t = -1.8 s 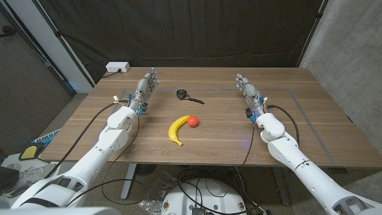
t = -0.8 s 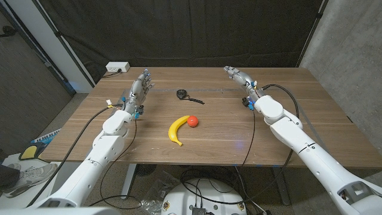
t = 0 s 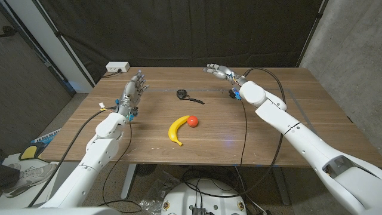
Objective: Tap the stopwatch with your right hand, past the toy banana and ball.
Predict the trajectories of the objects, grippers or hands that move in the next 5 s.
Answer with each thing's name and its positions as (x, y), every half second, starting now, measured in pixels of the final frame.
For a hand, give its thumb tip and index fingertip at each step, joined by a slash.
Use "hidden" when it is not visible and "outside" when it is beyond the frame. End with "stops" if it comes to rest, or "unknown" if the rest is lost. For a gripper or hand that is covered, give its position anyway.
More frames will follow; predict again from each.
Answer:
left robot hand: (138, 78)/(140, 71) (135, 78)/(138, 72) (133, 78)/(137, 72) (131, 80)/(135, 73) (129, 81)/(133, 74) (127, 81)/(132, 75) stops
right robot hand: (204, 69)/(207, 65) (195, 72)/(199, 66) (187, 77)/(196, 67) (187, 81)/(195, 72) (186, 85)/(194, 76) (184, 88)/(193, 80) (182, 91)/(190, 84) (179, 95)/(188, 87) (178, 97)/(186, 89) stops

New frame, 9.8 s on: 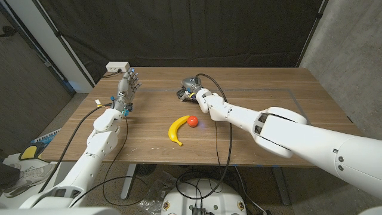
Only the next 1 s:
right robot hand: (181, 100)/(183, 90) (183, 99)/(185, 89) (183, 94)/(189, 80)

